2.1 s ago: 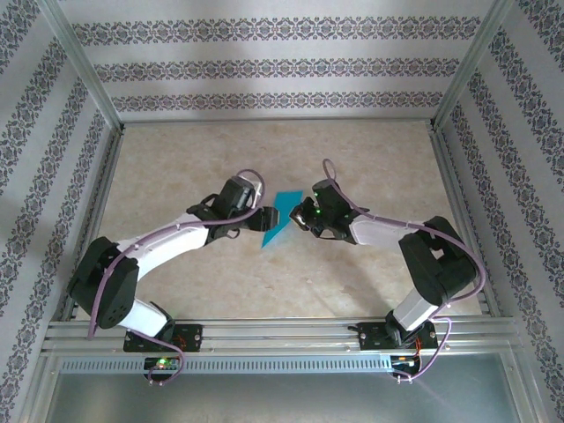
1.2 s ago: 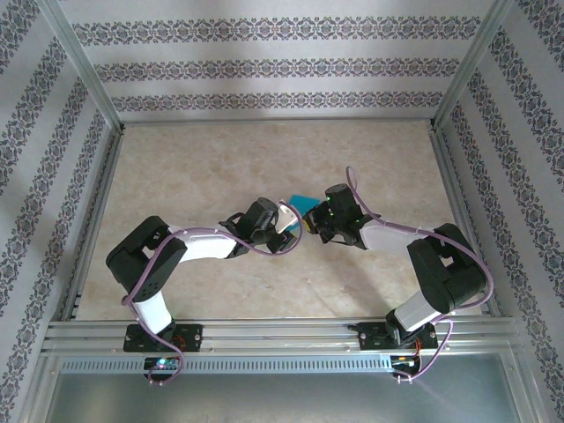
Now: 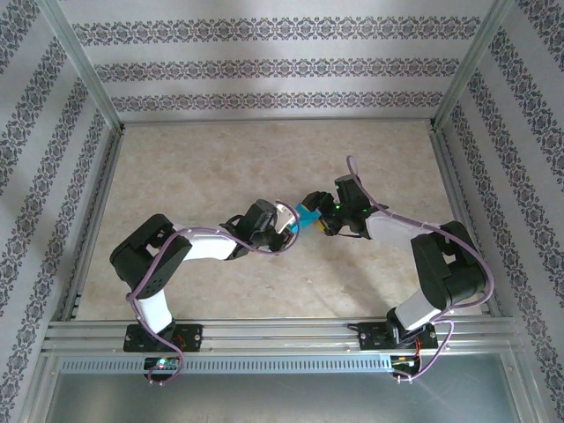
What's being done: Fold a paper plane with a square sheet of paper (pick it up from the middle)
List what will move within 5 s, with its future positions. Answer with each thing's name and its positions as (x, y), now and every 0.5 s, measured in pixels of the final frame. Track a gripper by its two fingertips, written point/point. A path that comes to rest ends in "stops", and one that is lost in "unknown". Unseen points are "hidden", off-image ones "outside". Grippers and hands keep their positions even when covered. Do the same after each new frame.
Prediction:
robot's right gripper: (304, 206)/(315, 222) (309, 204)/(323, 215) (308, 212)/(324, 218) (305, 217)/(323, 223) (300, 217)/(319, 222) stops

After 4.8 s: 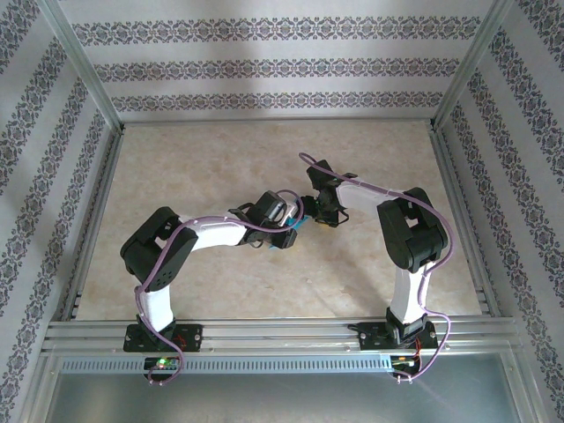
robot's left gripper: (284, 234)/(292, 238) (287, 236)/(289, 238) (290, 233)/(290, 233) (294, 234)/(294, 234) (293, 233)/(293, 233) (293, 233)/(293, 233) (289, 233)/(290, 233) (287, 233)/(288, 232) (285, 233)/(290, 230) (286, 232)/(291, 231) (284, 224)/(285, 224)
robot's right gripper: (300, 218)/(322, 224) (300, 217)/(322, 223) (311, 211)/(330, 218) (297, 212)/(312, 217) (292, 209)/(307, 214) (289, 210)/(305, 215) (288, 211)/(306, 216) (292, 213)/(307, 216) (292, 214)/(307, 216) (292, 212)/(306, 216) (304, 198)/(321, 206)

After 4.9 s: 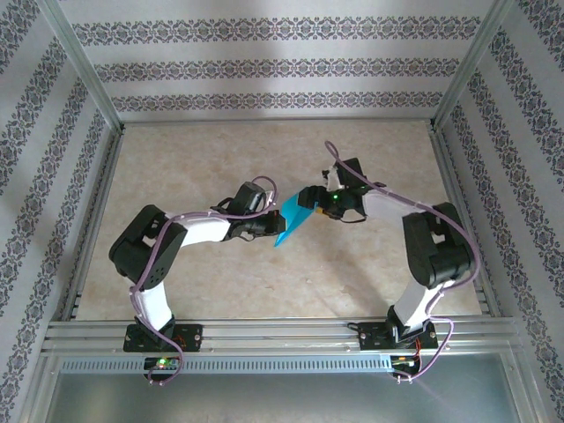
teal folded paper: (295, 212) (303, 216) (308, 219) (309, 224) (310, 226) (309, 223) (305, 222) (302, 219) (299, 218) stops
robot's left gripper: (285, 228)/(286, 227) (294, 221)/(294, 222) (297, 231)/(297, 231) (303, 241)/(304, 241) (305, 239)/(305, 239) (305, 240)/(305, 240) (302, 237)/(302, 237) (299, 235)/(299, 235) stops
robot's right gripper: (299, 203)/(316, 210) (317, 204)/(331, 212) (320, 216)/(326, 220) (322, 220)/(324, 222) (321, 218)/(328, 223) (330, 215)/(338, 221) (321, 220)/(328, 225) (304, 219)/(308, 222) (297, 216)/(300, 218) stops

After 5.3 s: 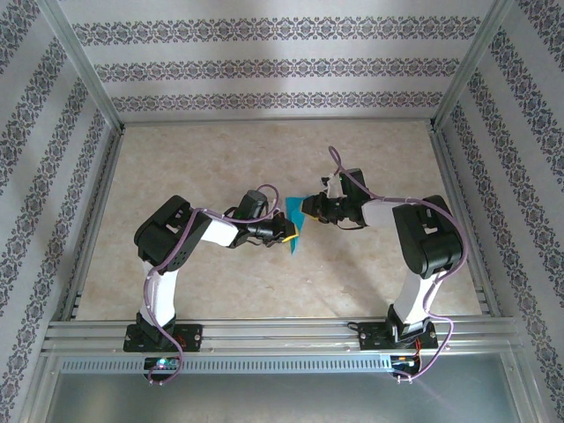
robot's right gripper: (299, 210)/(304, 213) (296, 221)/(301, 223) (294, 219)/(299, 222) (293, 220)/(298, 222) (294, 220)/(299, 223) (293, 220)/(299, 223) (294, 220)/(299, 223) (294, 220)/(299, 223) (293, 219)/(299, 222) (292, 217)/(299, 220) (289, 224)/(296, 226)

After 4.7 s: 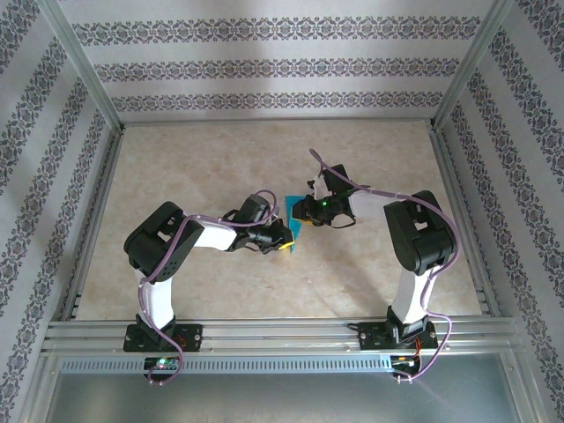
robot's left gripper: (293, 242)/(293, 242) (293, 242)/(293, 242) (293, 242)/(294, 241) (292, 243)/(293, 243) (286, 237)/(290, 235) (293, 241)/(293, 240) (294, 244)/(295, 244) (294, 245)/(295, 245) (294, 246)/(294, 246) (291, 253)/(291, 253) (292, 243)/(292, 243)

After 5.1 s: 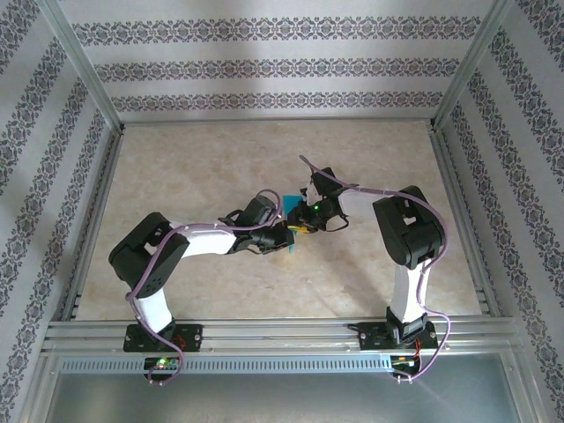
robot's right gripper: (289, 226)/(295, 229) (289, 226)/(295, 229) (294, 215)/(301, 218) (295, 220)/(295, 220) (295, 227)/(295, 227) (295, 227)/(295, 227) (293, 226)/(294, 227) (294, 212)/(295, 213) (300, 195)/(301, 196) (305, 191)/(307, 192) (298, 210)/(300, 211)

